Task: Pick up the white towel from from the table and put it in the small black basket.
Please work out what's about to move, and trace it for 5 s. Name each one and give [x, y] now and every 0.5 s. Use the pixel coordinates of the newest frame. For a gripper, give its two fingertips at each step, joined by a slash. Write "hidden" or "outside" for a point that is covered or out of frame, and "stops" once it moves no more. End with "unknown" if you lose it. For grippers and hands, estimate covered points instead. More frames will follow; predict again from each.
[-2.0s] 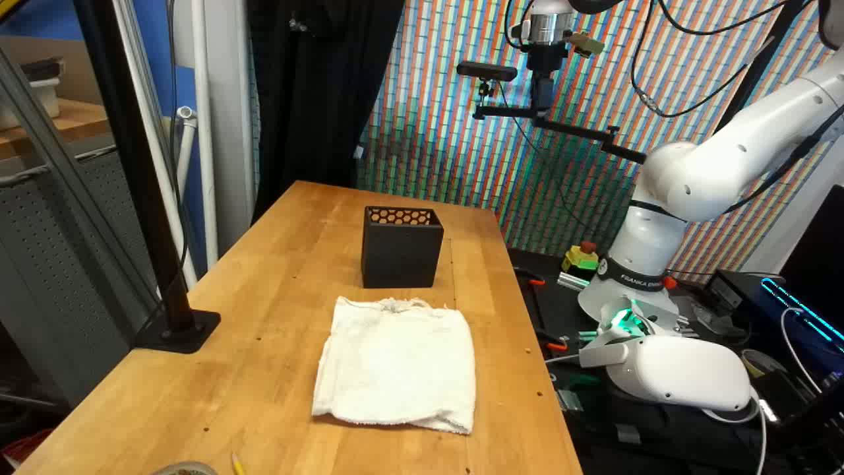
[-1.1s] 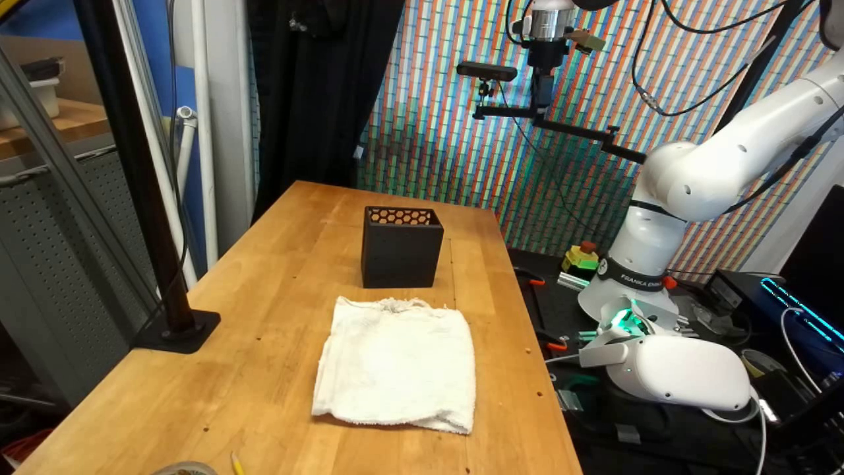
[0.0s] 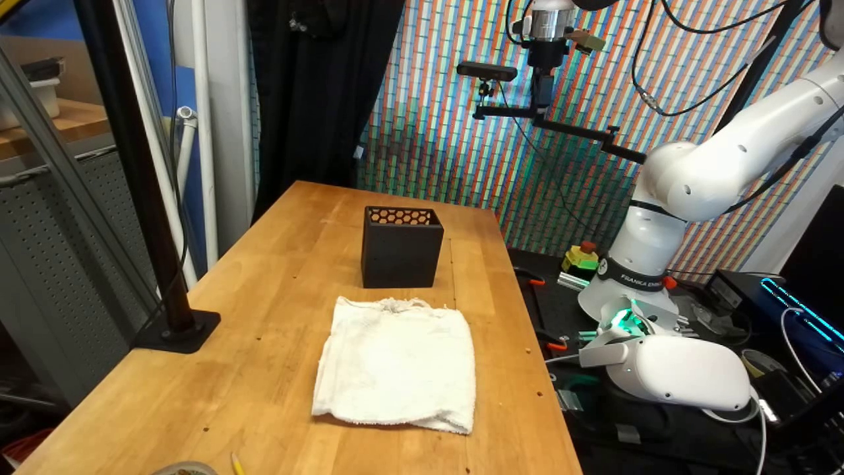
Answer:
gripper: [534, 111]/[538, 122] [534, 111]/[538, 122] [534, 111]/[538, 122] [534, 111]/[538, 122] [534, 111]/[538, 122] [534, 111]/[538, 122] [534, 111]/[538, 122] [533, 113]/[538, 124] [531, 119]/[547, 135] [549, 137]/[589, 155] [562, 167]/[624, 191]

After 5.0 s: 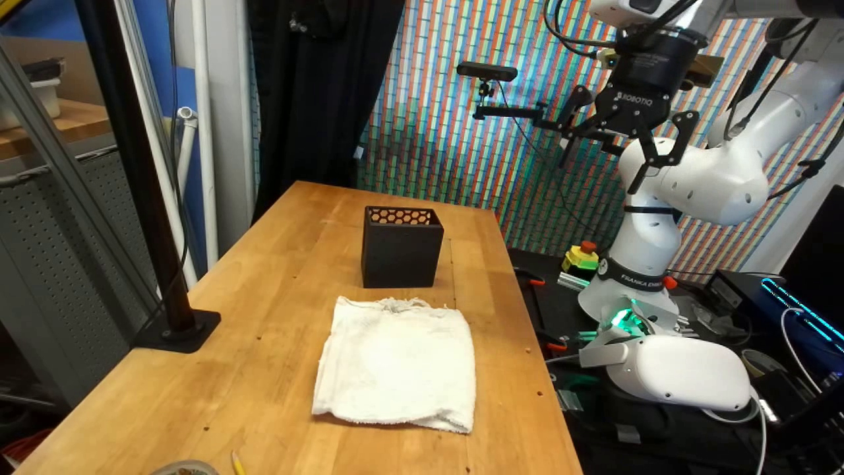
white towel: [397, 364] [397, 364] [397, 364] [397, 364] [397, 364] [399, 365] [409, 378] [410, 381] [410, 381] [409, 371] [408, 353]
gripper: [562, 167]/[624, 191] [510, 209]/[574, 237] [445, 243]/[499, 272] [403, 263]/[451, 295] [378, 294]/[420, 327] [398, 317]/[435, 345] [414, 328]/[452, 356] [395, 318]/[434, 353] [411, 337]/[455, 374] [423, 356]/[464, 392] [429, 350]/[447, 367]

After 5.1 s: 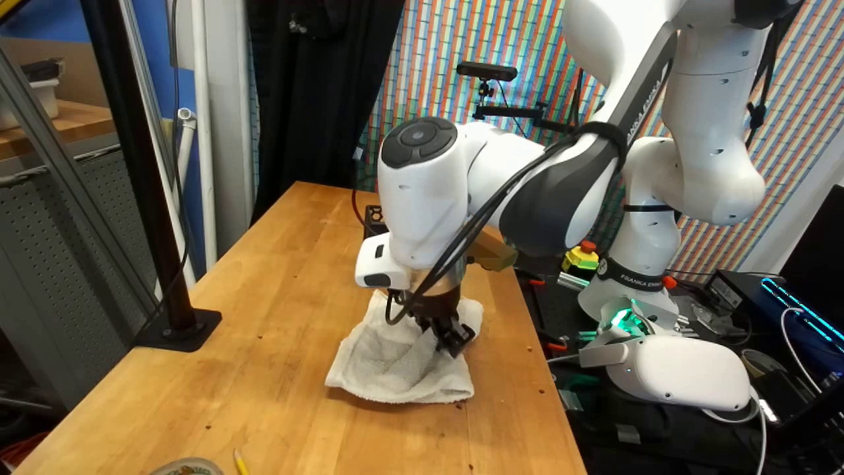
white towel: [407, 348] [413, 277] [405, 170] [419, 163] [421, 197] [405, 217] [397, 216] [407, 216] [424, 225] [434, 246] [444, 267]
small black basket: [401, 247] [401, 247] [401, 247] [401, 247] [401, 247] [401, 246] [400, 245] [408, 247] [419, 249] stops
gripper: [430, 339]/[442, 350] [431, 249]/[436, 253] [431, 138]/[433, 141] [446, 144]/[449, 147] [445, 178]/[448, 181] [421, 201]/[424, 204] [404, 201]/[406, 204] [420, 220]/[422, 223] [430, 226]/[433, 230] [429, 201]/[442, 213] [434, 150]/[463, 171]

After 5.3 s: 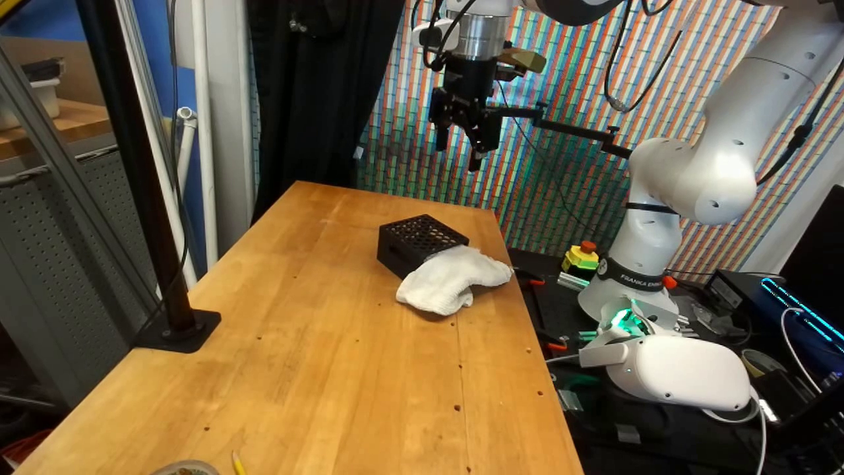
gripper: [441, 149]/[472, 169] [462, 178]/[498, 197] [493, 219]/[536, 236] [480, 234]/[525, 259] [443, 231]/[480, 267] [421, 217]/[448, 255] [425, 229]/[450, 265] [426, 237]/[441, 261] [422, 227]/[426, 237] [422, 221]/[424, 225] [420, 223]/[422, 226]

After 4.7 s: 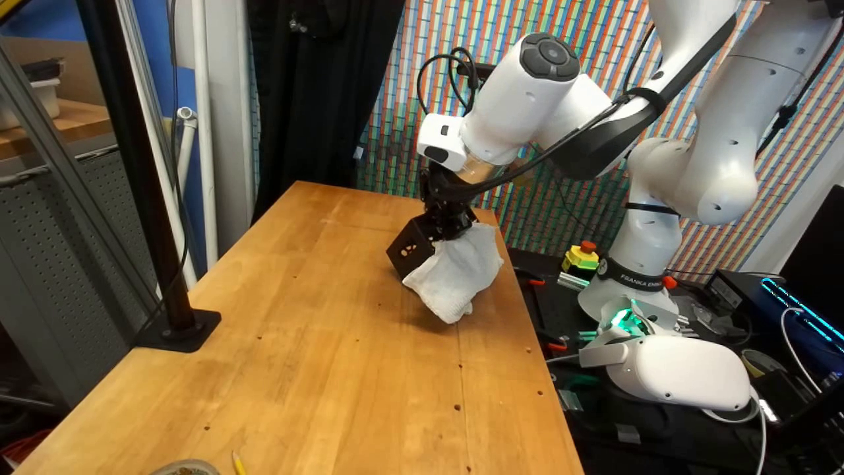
white towel: [455, 270] [447, 265] [439, 259] [435, 253] [443, 251] [450, 255] [450, 261] [450, 265] stops
small black basket: [427, 247] [423, 241] [419, 235] [420, 235] [434, 239] [443, 236] stops
gripper: [424, 222]/[426, 225] [415, 222]/[418, 224] [403, 220]/[406, 222] [408, 222]/[410, 224] [427, 223]/[429, 223] [426, 200]/[440, 208] [432, 139]/[463, 154] [500, 184]/[548, 202] [549, 221]/[605, 239] [509, 261]/[556, 276] [443, 257]/[484, 269]

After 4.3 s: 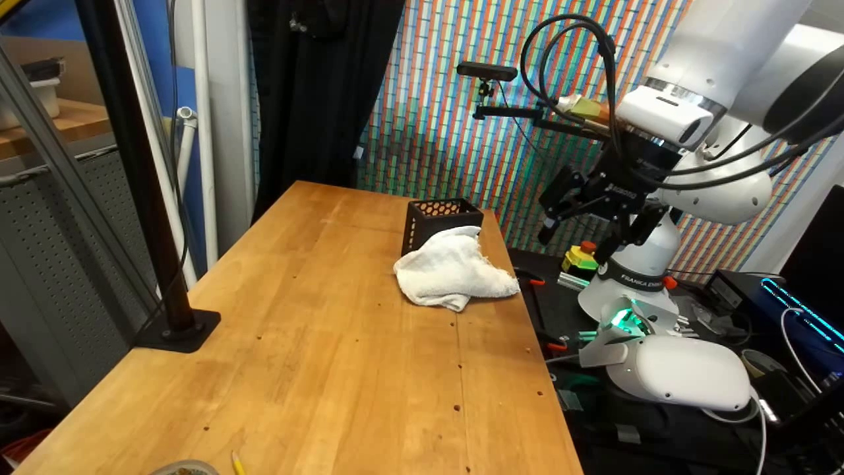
white towel: [451, 270] [451, 271] [451, 272] [454, 274] [458, 278] [472, 257] [481, 219] [482, 158] [474, 163] [464, 185] [454, 201]
gripper: [542, 242]/[593, 260] [465, 265]/[508, 277] [436, 254]/[476, 265] [448, 269]/[485, 278] [463, 277]/[477, 282] [473, 250]/[476, 251] [479, 167]/[481, 169] [488, 105]/[490, 107] [492, 137]/[494, 139] [476, 147]/[478, 149] [452, 172]/[454, 173]

